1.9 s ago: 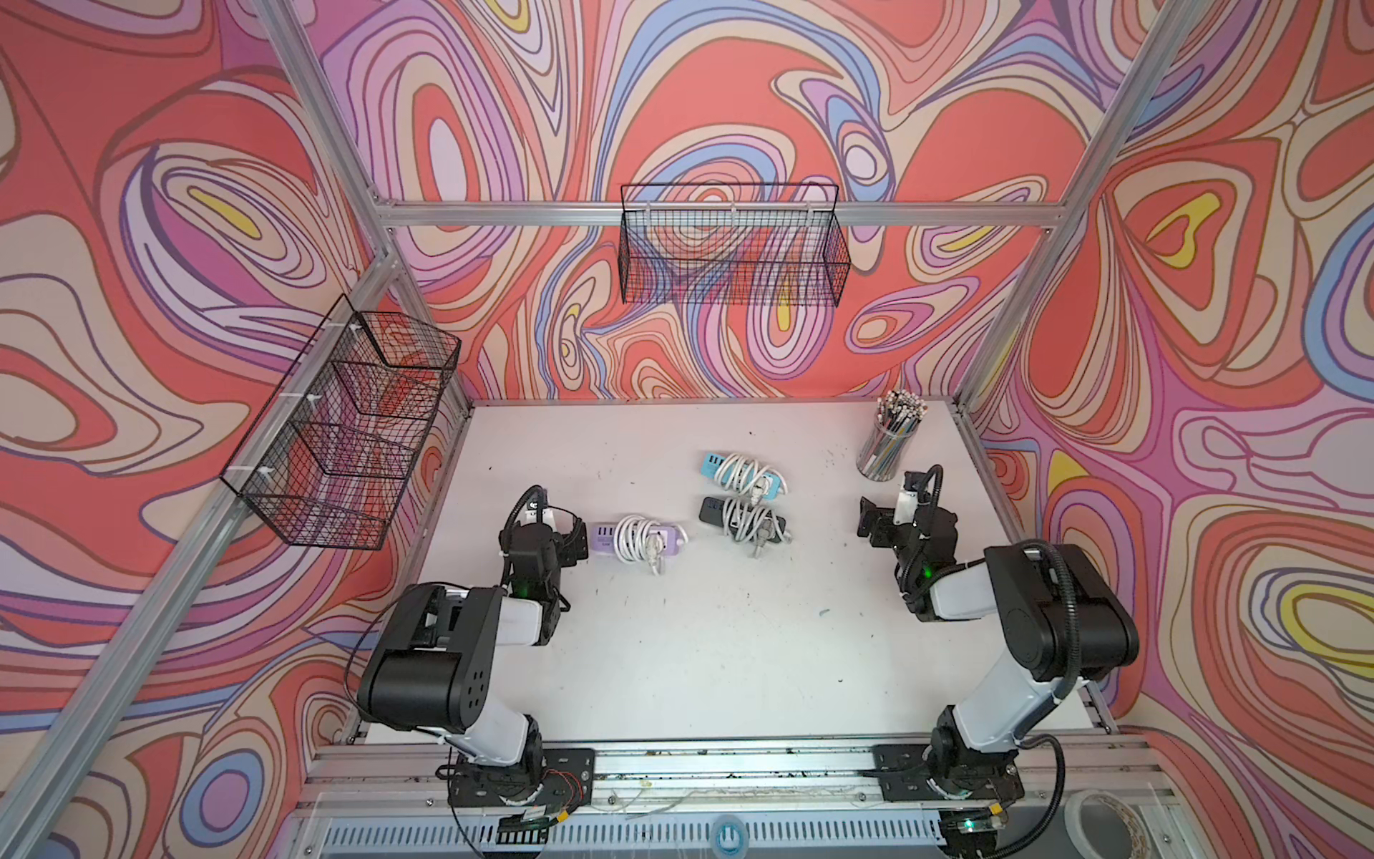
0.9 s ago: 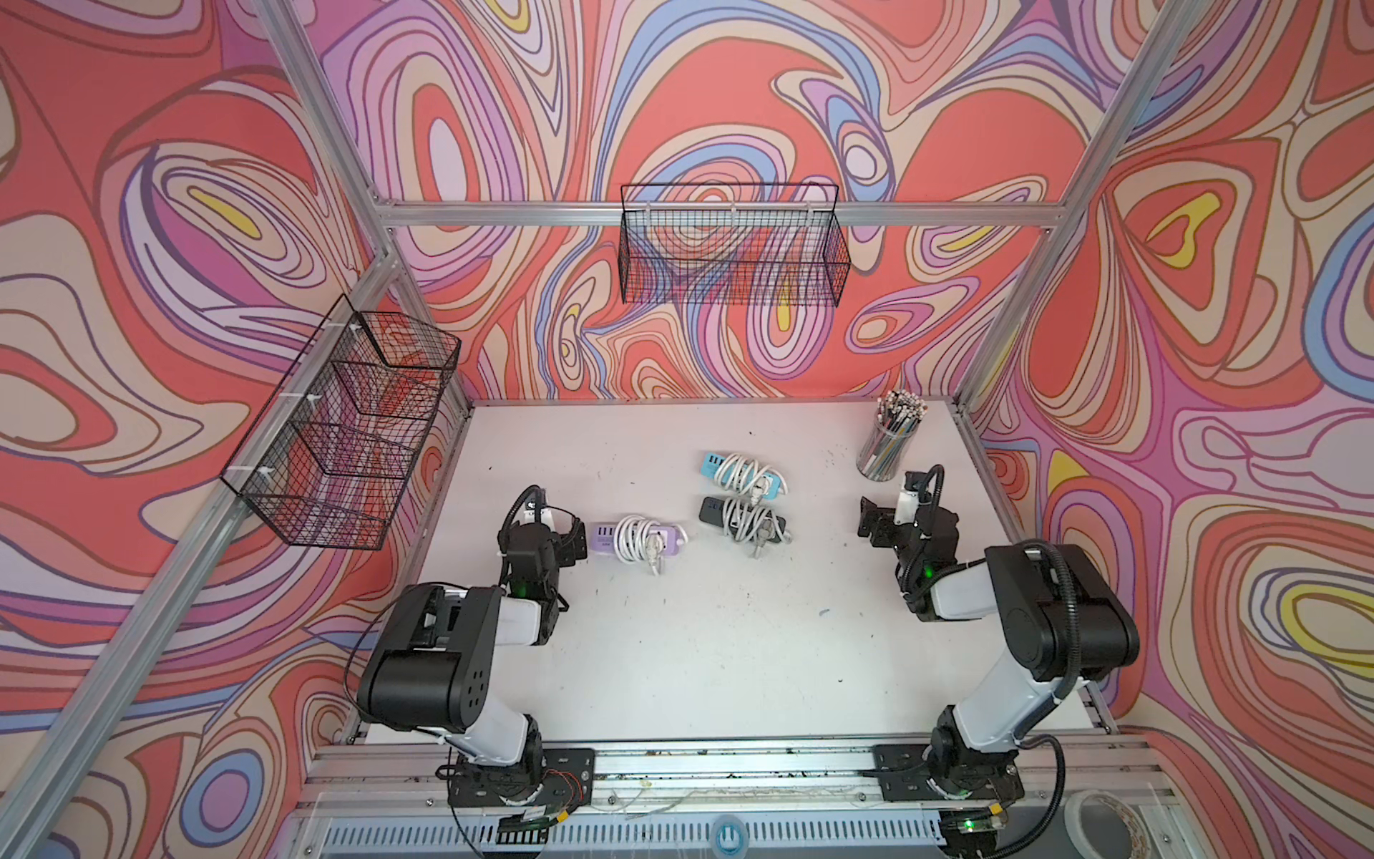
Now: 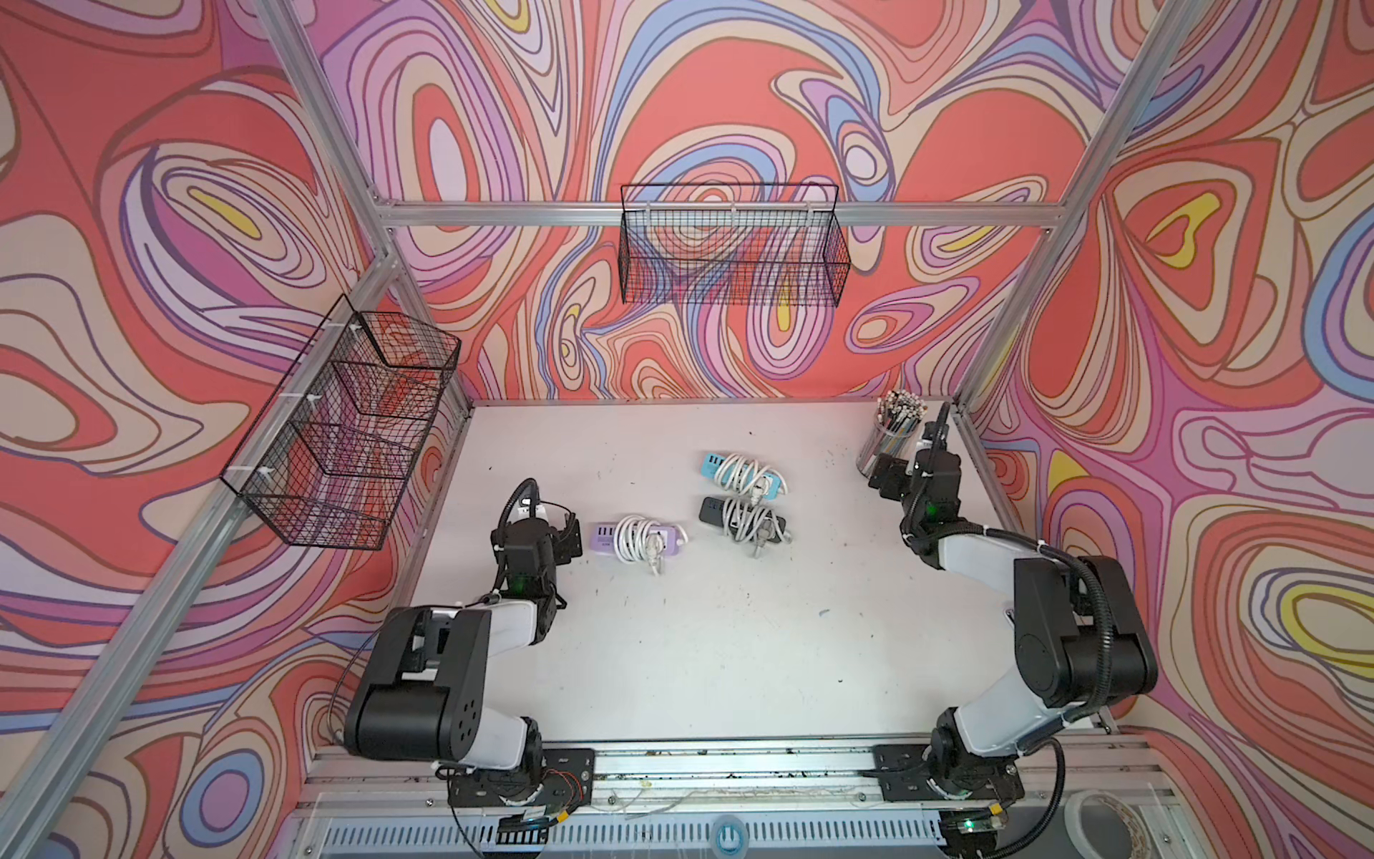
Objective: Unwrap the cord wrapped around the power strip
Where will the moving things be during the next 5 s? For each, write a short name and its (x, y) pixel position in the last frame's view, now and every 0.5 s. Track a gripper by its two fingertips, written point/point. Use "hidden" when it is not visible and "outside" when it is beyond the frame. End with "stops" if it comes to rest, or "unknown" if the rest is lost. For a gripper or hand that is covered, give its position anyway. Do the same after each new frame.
robot's left gripper: (511, 523)/(565, 516) (548, 451)/(604, 448) (661, 460)/(705, 464) (668, 488)/(711, 493) (653, 477)/(698, 485) stops
robot's right gripper: (881, 457)/(931, 468) (855, 443)/(902, 453) (831, 463)/(873, 469) (787, 514)/(817, 523) (760, 523)/(784, 534) (760, 517)/(787, 525) (759, 525)/(785, 533) (747, 514)/(764, 521) stops

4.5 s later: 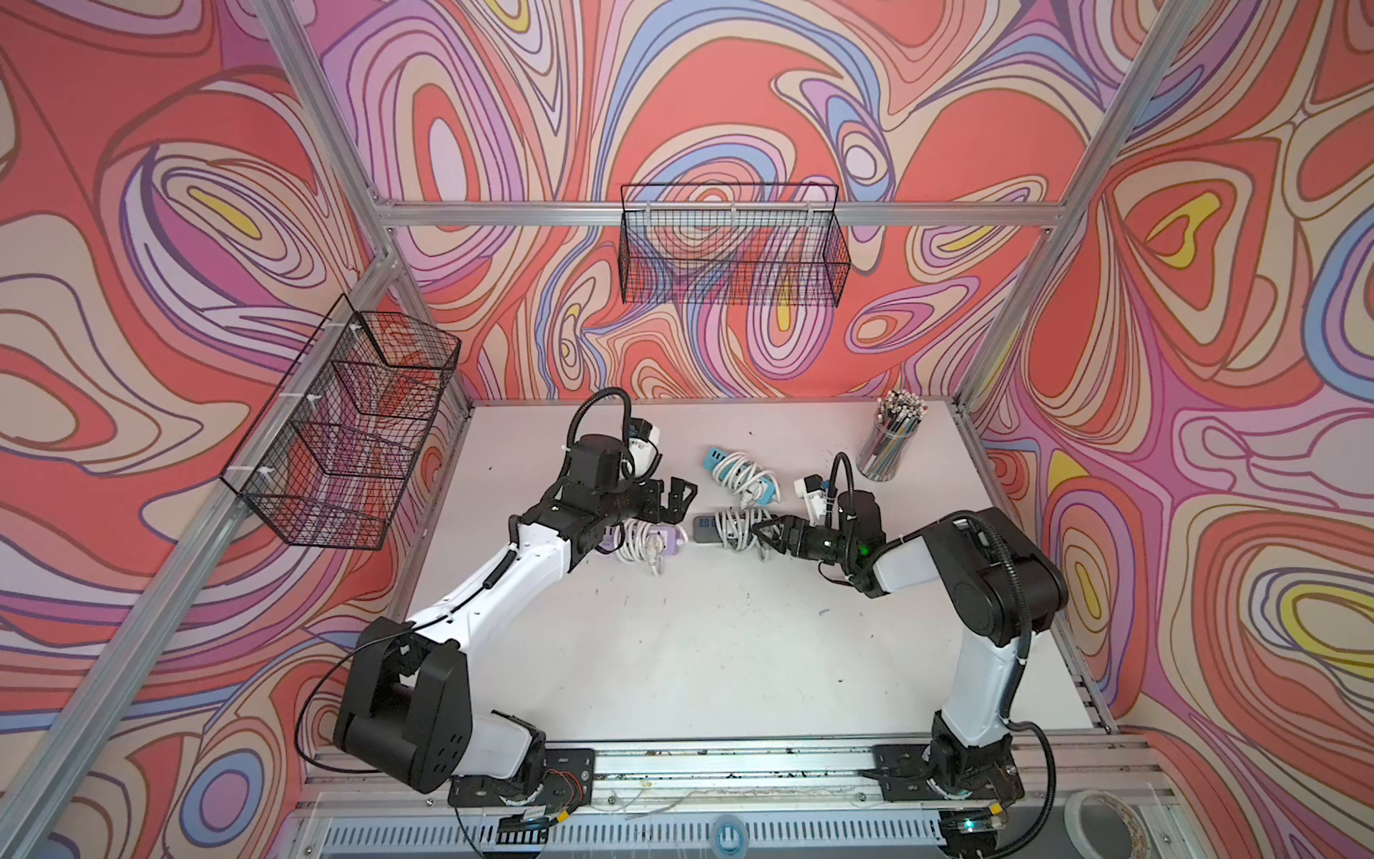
black power strip: (736, 528) (733, 507) (730, 485) (733, 457) (734, 451) (734, 449) (736, 452) (738, 453) (728, 389) (724, 414) (722, 410)
white cord with plug: (743, 528) (741, 507) (739, 485) (740, 460) (741, 455) (741, 452) (741, 451) (744, 451) (743, 380) (739, 408) (737, 403)
robot's left gripper: (649, 480)/(695, 489) (646, 479)/(692, 488) (639, 476)/(685, 485) (653, 464)/(681, 465) (683, 458)/(698, 462) (692, 461)/(704, 464) (707, 461)/(713, 461) (709, 458)/(715, 460) (700, 390)/(710, 395) (692, 414)/(702, 420) (692, 409)/(701, 416)
robot's right gripper: (753, 529)/(769, 533) (753, 518)/(768, 525) (753, 473)/(768, 481) (760, 443)/(774, 450) (760, 438)/(773, 447) (761, 431)/(773, 439) (757, 435)/(771, 440) (760, 432)/(780, 436) (799, 420)/(838, 408) (804, 438)/(839, 415) (765, 448)/(788, 431)

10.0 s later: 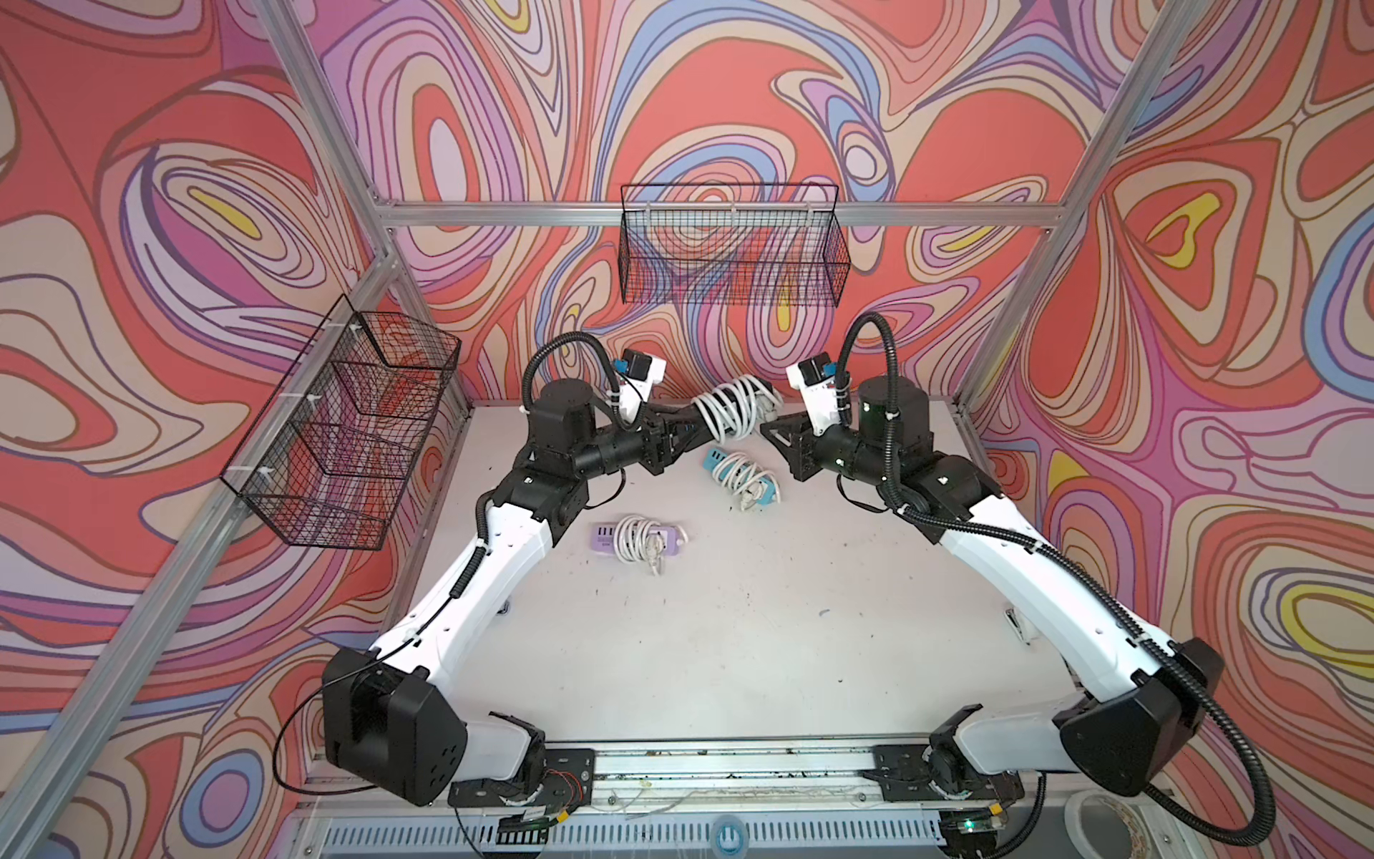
black power strip: (721, 414) (718, 414) (715, 413) (713, 412) (711, 410) (713, 412) (704, 410) (691, 399) (696, 356) (722, 375) (728, 396)
white cord with plug: (734, 408) (732, 406) (729, 403) (728, 402) (724, 399) (728, 406) (721, 404) (700, 391) (713, 348) (737, 369) (743, 392)
robot's left gripper: (692, 414)/(704, 421) (687, 413)/(700, 420) (690, 413)/(703, 420) (685, 410)/(698, 417) (681, 409)/(695, 415) (679, 413)/(692, 420) (675, 411)/(688, 418) (665, 400)/(679, 405) (672, 355)/(687, 361) (696, 370)/(708, 378) (700, 392)/(709, 403)
robot's right gripper: (762, 427)/(767, 425) (760, 425)/(765, 422) (775, 422)/(780, 420) (760, 424)/(765, 422) (749, 425)/(754, 422) (773, 440)/(778, 438) (769, 436)/(773, 435) (759, 440)/(785, 435) (763, 441)/(812, 416) (775, 431)/(814, 397) (763, 429)/(788, 394)

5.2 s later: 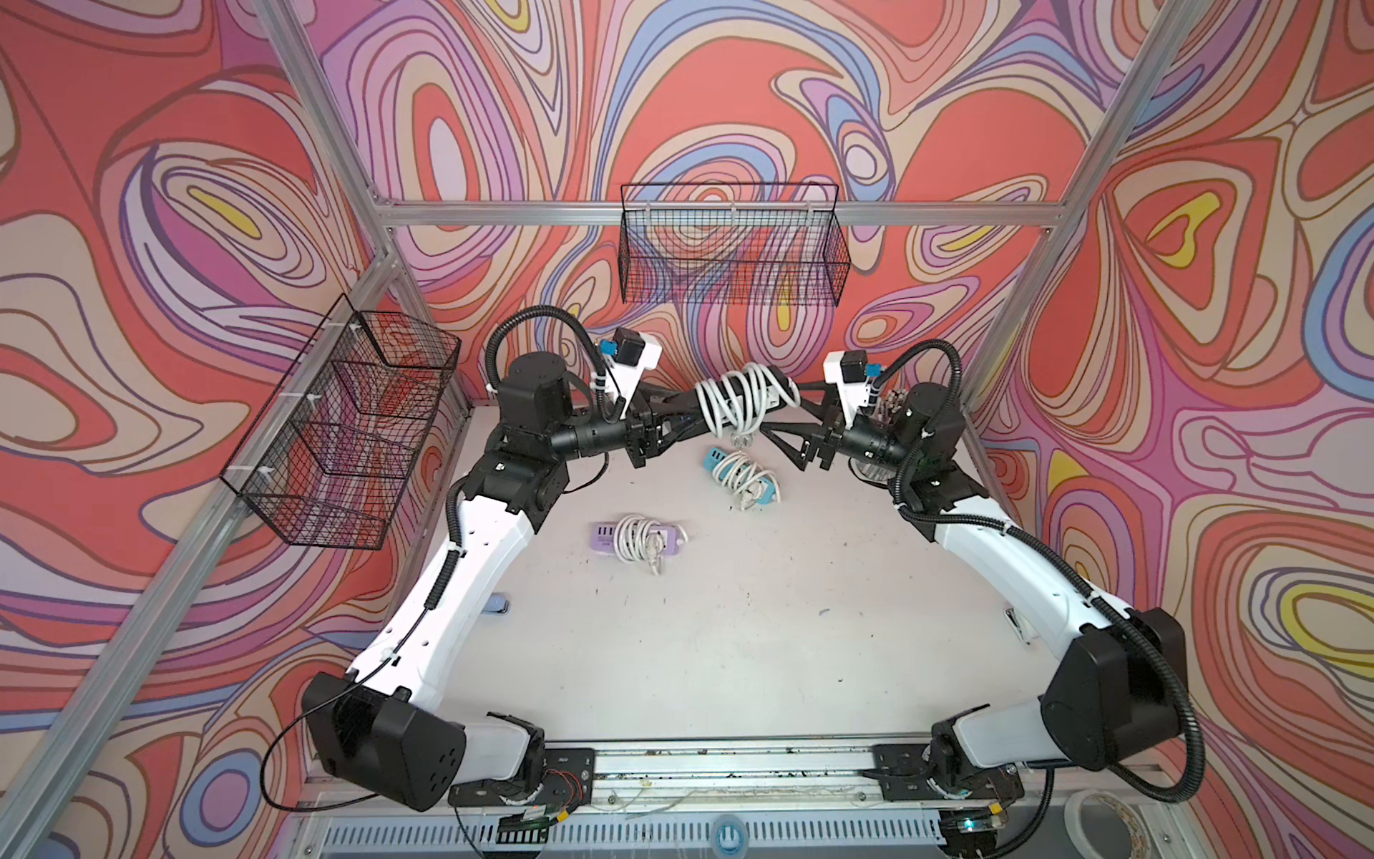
black power strip: (726, 406) (726, 395) (730, 397) (732, 401) (743, 418) (741, 423) (723, 413) (709, 399) (696, 390) (696, 388) (709, 393)
white cord with plug: (741, 402) (739, 391) (747, 393) (749, 395) (757, 410) (760, 417) (749, 416) (734, 411) (718, 403) (714, 397) (725, 392)
robot's left gripper: (695, 400)/(704, 413) (692, 390)/(699, 404) (698, 393)/(703, 406) (699, 395)/(704, 409) (710, 416)/(716, 429) (711, 422)/(717, 435) (693, 407)/(702, 419) (682, 399)/(693, 411) (669, 387)/(680, 398) (672, 382)/(682, 392) (682, 387)/(690, 398)
robot's right gripper: (762, 425)/(782, 390) (748, 425)/(762, 395) (743, 403)/(751, 377) (743, 386)/(743, 386) (756, 353)/(756, 352) (805, 373)/(806, 372) (813, 418)/(813, 417) (799, 444)/(799, 444) (761, 478)/(762, 478) (738, 491)/(738, 491) (728, 444)/(728, 444)

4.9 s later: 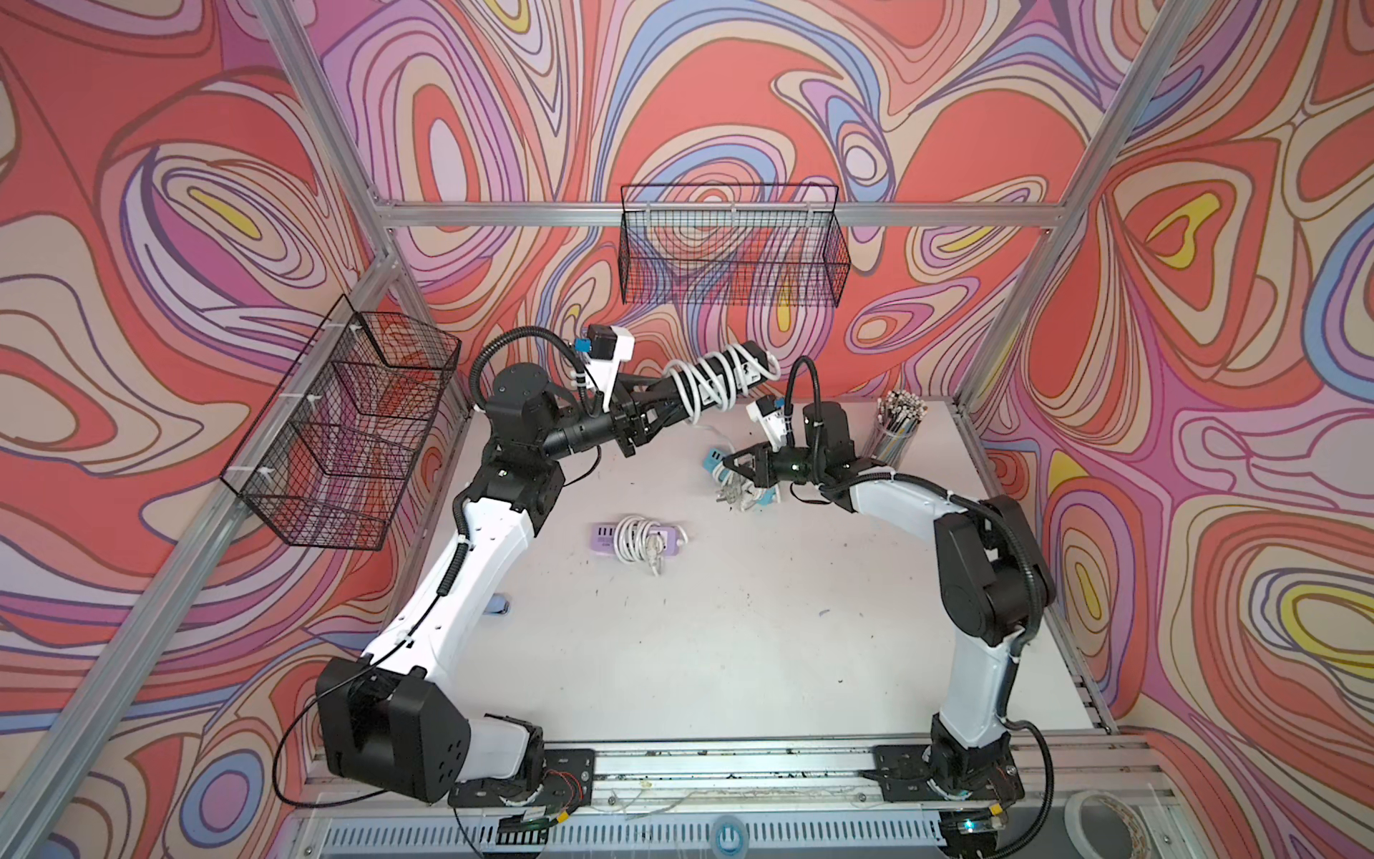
black power strip: (702, 389) (724, 403) (726, 410) (696, 385) (679, 371) (672, 367) (675, 368) (678, 369) (678, 369) (685, 373) (711, 384)
white cord with plug: (717, 393) (745, 387) (764, 376) (734, 390) (714, 392) (706, 385) (707, 387) (708, 387) (708, 388) (721, 392) (749, 399)
robot's left gripper: (679, 385)/(688, 396) (701, 401)/(708, 412) (698, 406)/(706, 417) (657, 379)/(669, 389) (653, 378)/(665, 388) (643, 373)/(656, 382) (648, 373)/(660, 382) (652, 376)/(663, 384) (653, 376)/(663, 385) (654, 378)/(664, 387) (692, 390)/(698, 400)
robot's right gripper: (725, 460)/(726, 460) (762, 301)/(762, 301) (835, 280)/(836, 279) (840, 412)/(841, 412) (826, 501)/(827, 501) (831, 533)/(832, 533) (816, 461)/(846, 458) (688, 449)/(710, 418) (660, 455)/(675, 432) (681, 441)/(681, 440) (763, 346)/(763, 346)

